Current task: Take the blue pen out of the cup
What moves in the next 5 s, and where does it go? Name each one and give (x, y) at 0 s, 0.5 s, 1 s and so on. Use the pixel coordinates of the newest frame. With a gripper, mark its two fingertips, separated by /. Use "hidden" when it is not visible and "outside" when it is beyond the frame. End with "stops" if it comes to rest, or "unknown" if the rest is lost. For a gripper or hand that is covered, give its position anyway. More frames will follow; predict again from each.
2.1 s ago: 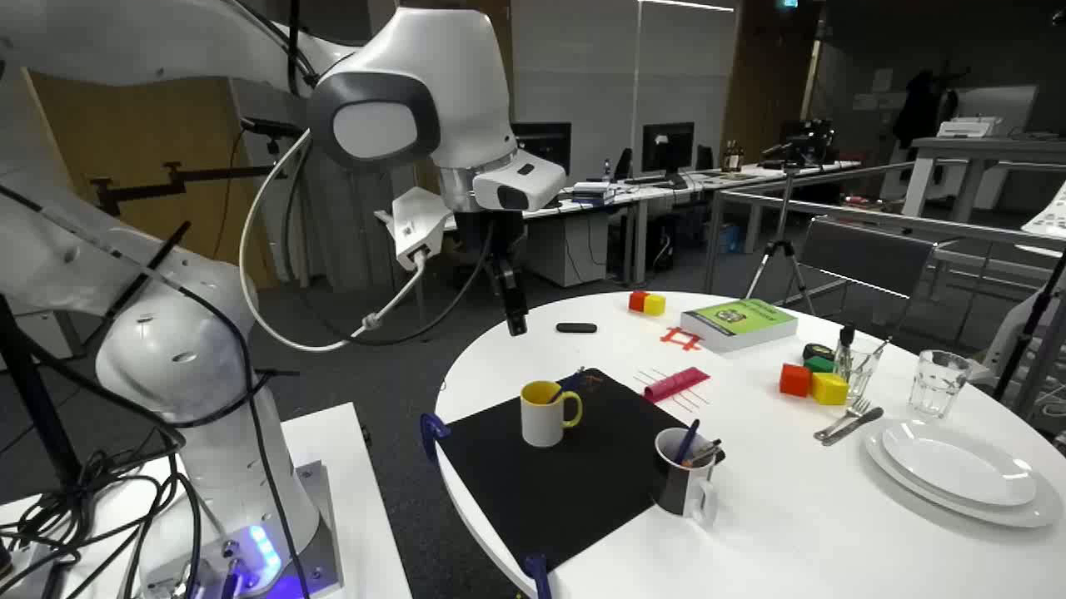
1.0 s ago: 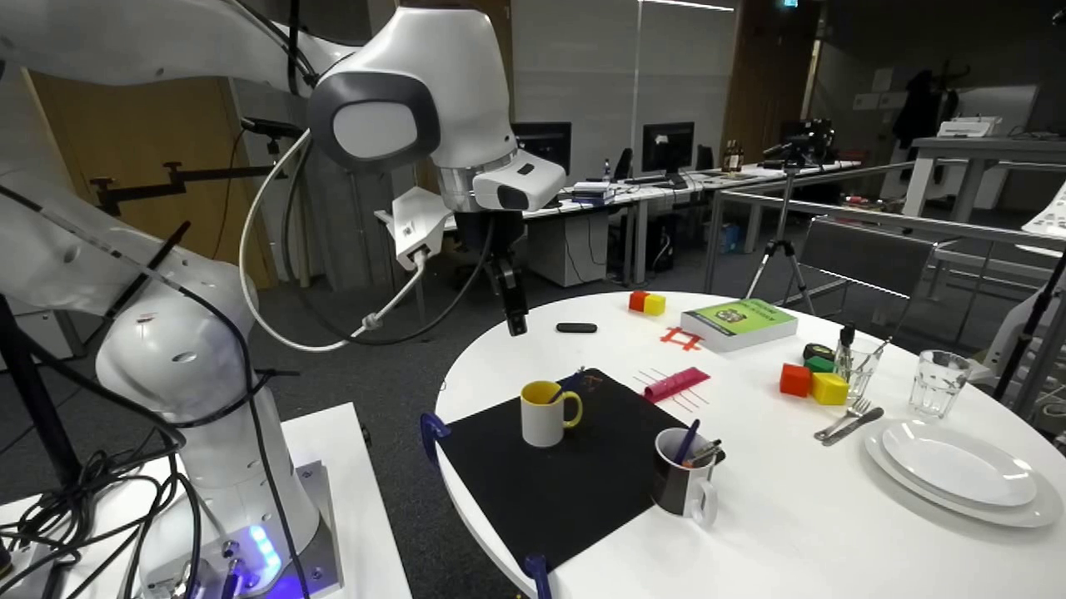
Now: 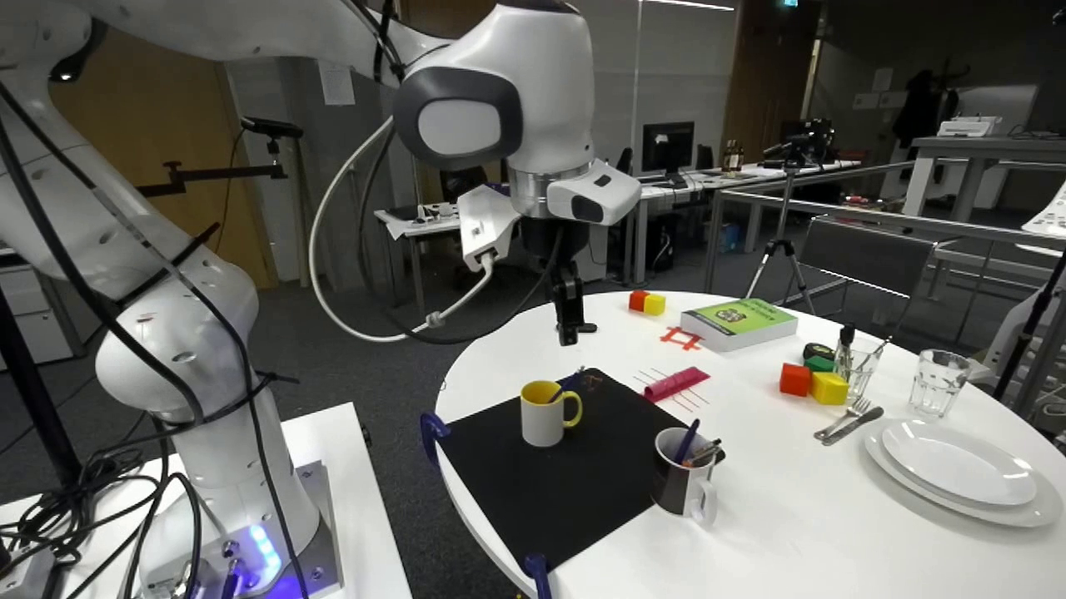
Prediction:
gripper: (570, 344)/(554, 302) (620, 384)/(589, 346) (663, 392)/(623, 354) (666, 389)/(627, 351) (669, 385)/(629, 351) (692, 388)/(649, 357) (713, 391)/(668, 364) (729, 408)/(679, 385) (722, 411)/(673, 389) (713, 417)/(665, 394) (708, 420)/(661, 396)

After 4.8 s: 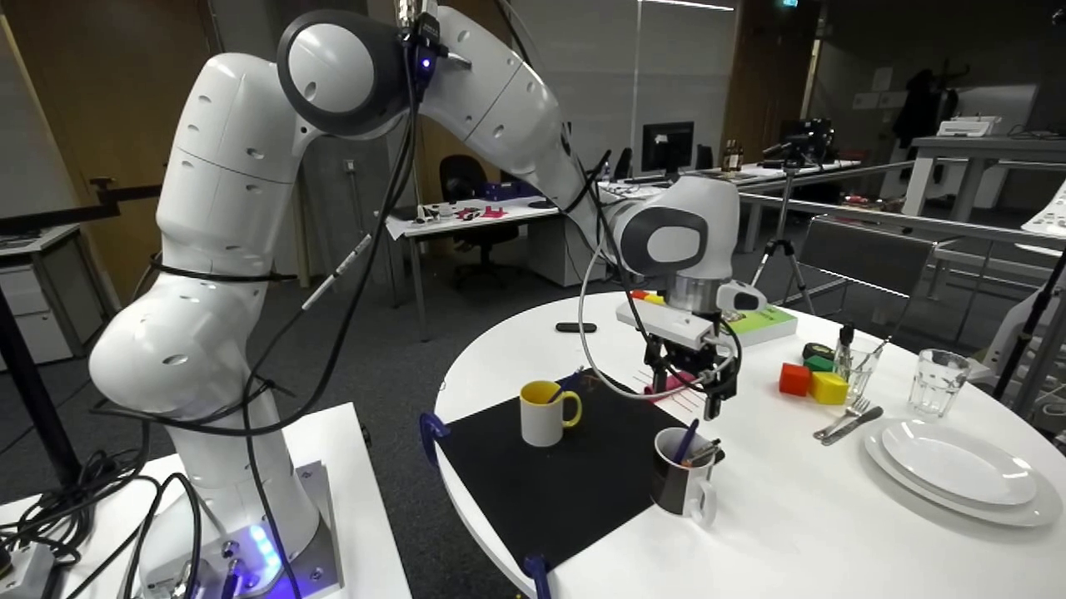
gripper: (710, 419)/(663, 395) (706, 418)/(661, 395) (715, 423)/(674, 399) (725, 430)/(685, 405) (721, 436)/(681, 411) (719, 436)/(679, 411) (710, 435)/(683, 419) (702, 433)/(696, 430) (705, 435)/(699, 432) (707, 432)/(701, 429) (710, 422)/(704, 419)

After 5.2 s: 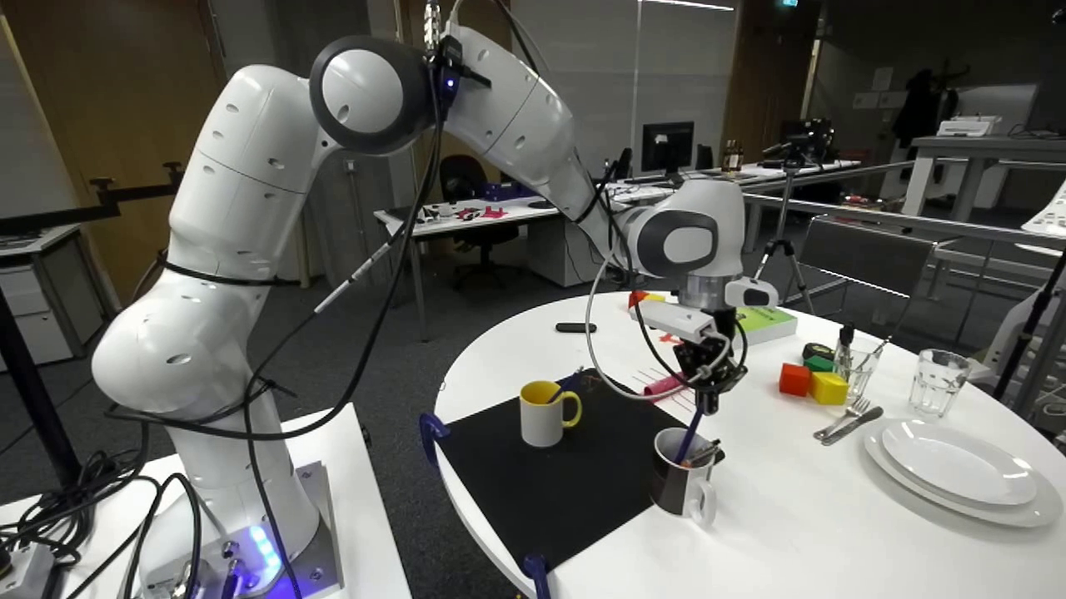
blue pen: (686, 443) (684, 417) (682, 391) (671, 377) (649, 376) (621, 386) (604, 401) (600, 420) (601, 433) (603, 446) (601, 448)
gripper: (711, 414)/(706, 411) (710, 386)/(705, 383) (703, 361)/(697, 359) (687, 343)/(681, 341) (668, 344)/(663, 342) (640, 357)/(635, 355) (626, 377)/(621, 374) (628, 399)/(623, 396) (632, 417)/(628, 414) (632, 427)/(628, 423) (632, 431)/(627, 428)

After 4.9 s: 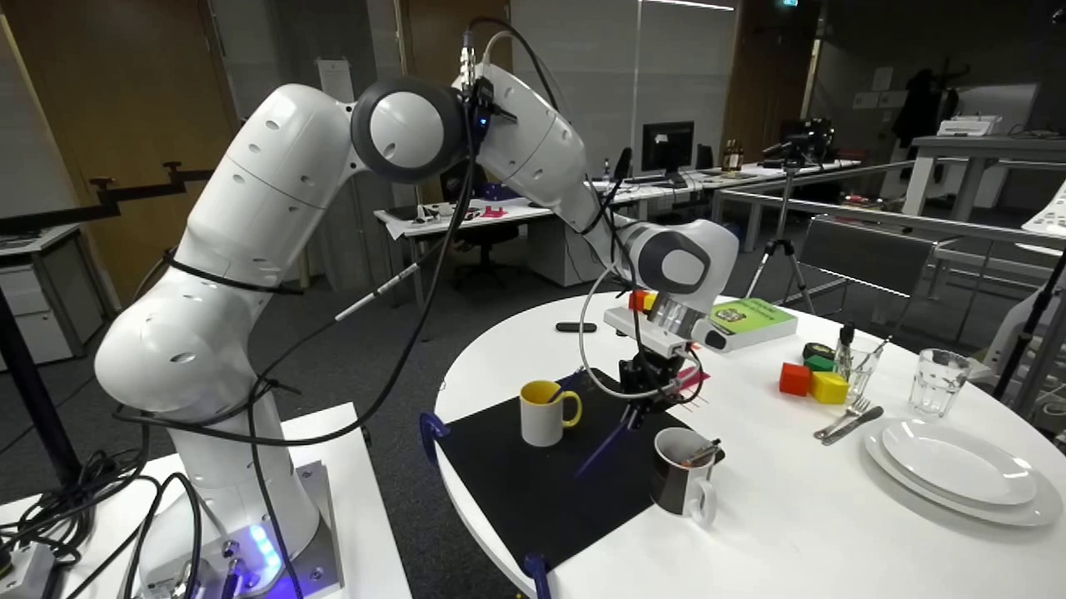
blue pen: (601, 448) (601, 454) (598, 454) (596, 464) (602, 484) stops
gripper: (632, 431)/(627, 427) (632, 435)/(627, 432) (626, 437)/(621, 433) (622, 439)/(614, 432) (636, 443)/(607, 419) (645, 440)/(609, 412) (651, 436)/(613, 407) (664, 422)/(625, 395) (677, 409)/(636, 385) (686, 395)/(644, 374) (676, 378)/(635, 358)

